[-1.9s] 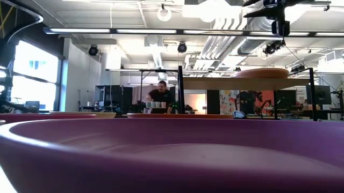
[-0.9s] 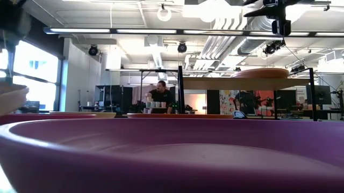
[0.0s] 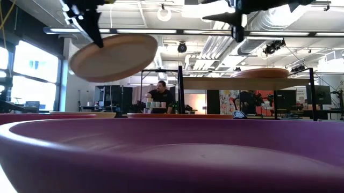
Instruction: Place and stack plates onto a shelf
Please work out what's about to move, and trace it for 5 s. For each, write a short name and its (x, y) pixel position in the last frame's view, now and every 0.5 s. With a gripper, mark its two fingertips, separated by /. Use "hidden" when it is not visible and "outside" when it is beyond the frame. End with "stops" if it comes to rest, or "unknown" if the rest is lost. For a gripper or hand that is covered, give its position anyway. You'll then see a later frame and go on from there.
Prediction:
beige plate: (113, 58) (137, 44) (147, 36) (153, 32) (155, 31) (159, 29) (170, 22) (221, 24) (254, 32) (264, 49) (261, 56)
robot's left gripper: (103, 47)/(103, 47) (127, 31)/(127, 31) (130, 29)/(130, 29) (135, 25)/(135, 25) (136, 25)/(137, 25) (142, 24)/(146, 23) (140, 8)/(144, 6) (140, 3)/(143, 1) (140, 3)/(143, 1) (140, 3)/(143, 1) (138, 7)/(142, 6)
robot's right gripper: (201, 5)/(202, 17) outside (172, 16)/(176, 20) (174, 23)/(179, 25) (177, 25)/(177, 26) (178, 28)/(178, 28) (192, 20)/(192, 20) (240, 16)/(240, 16) (276, 28)/(276, 28) (288, 52)/(288, 52) (281, 59)/(281, 59)

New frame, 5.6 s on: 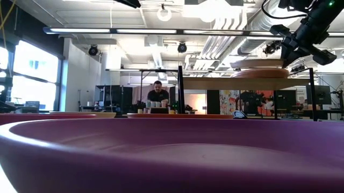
beige plate: (258, 64) (259, 66) (260, 68) (259, 68) (259, 68) (256, 70) stops
robot's right gripper: (281, 67)/(281, 67) (283, 70)/(283, 70) (283, 70)/(283, 70) (279, 68)/(283, 70) (280, 64)/(285, 67) (270, 61)/(274, 63) (251, 47)/(254, 50) (220, 53)/(222, 56) (221, 37)/(224, 40) (219, 59)/(223, 61) (225, 68)/(229, 69)

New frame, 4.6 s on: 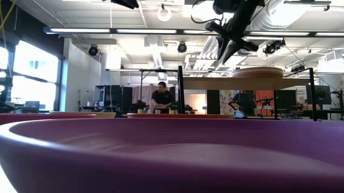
robot's right gripper: (218, 61)/(222, 63) (225, 68)/(229, 69) (231, 70)/(235, 71) (238, 71)/(242, 72) (234, 64)/(238, 64) (251, 67)/(255, 66) (258, 72)/(262, 71) (260, 72)/(264, 71) (260, 74)/(264, 73) (257, 75)/(261, 75) (257, 75)/(261, 75)

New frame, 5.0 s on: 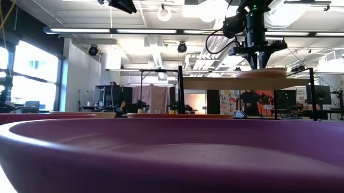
robot's left gripper: (132, 14)/(136, 13) (132, 14)/(136, 13) (133, 14)/(136, 13) (133, 14)/(136, 13) (133, 14)/(136, 13) (131, 16)/(134, 16) (113, 43)/(116, 43) (103, 63)/(105, 62) (116, 58)/(117, 54) (111, 45)/(112, 39) (108, 42)/(109, 35)
robot's right gripper: (257, 75)/(261, 75) (258, 74)/(262, 73) (275, 68)/(279, 66) (282, 72)/(286, 71) (281, 77)/(285, 75) (276, 65)/(281, 64) (236, 43)/(240, 46) (242, 31)/(245, 35) (295, 30)/(292, 36) outside outside

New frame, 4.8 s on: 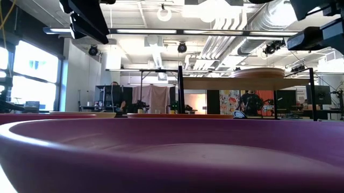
robot's left gripper: (108, 42)/(108, 35) (108, 42)/(109, 35) (108, 43)/(109, 36) (108, 43)/(108, 36) (108, 43)/(108, 36) (111, 44)/(112, 38) (114, 46)/(115, 41) stops
robot's right gripper: outside outside outside outside outside outside (334, 46)/(334, 46) (321, 51)/(320, 53) (340, 90)/(329, 91) outside/(330, 118) outside/(341, 141)

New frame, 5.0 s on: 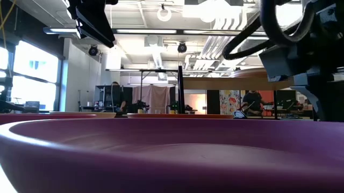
pale green plate: hidden hidden (332, 107) (301, 81) (256, 58) (242, 49) (250, 45) (254, 52) (257, 59) (255, 64) (255, 66)
robot's left gripper: (113, 46)/(114, 41) (112, 47)/(113, 42) (112, 47)/(113, 42) (113, 47)/(114, 43) (115, 49)/(116, 44) (115, 49)/(115, 45) (119, 53)/(120, 50) (121, 59)/(123, 57) (121, 61)/(123, 60) stops
robot's right gripper: outside/(341, 141) outside outside (317, 52)/(317, 52) (277, 44)/(277, 44) (267, 41)/(267, 41) (278, 40)/(278, 40) (278, 48)/(278, 48) (284, 51)/(284, 51) (278, 59)/(278, 59) (280, 61)/(280, 61)

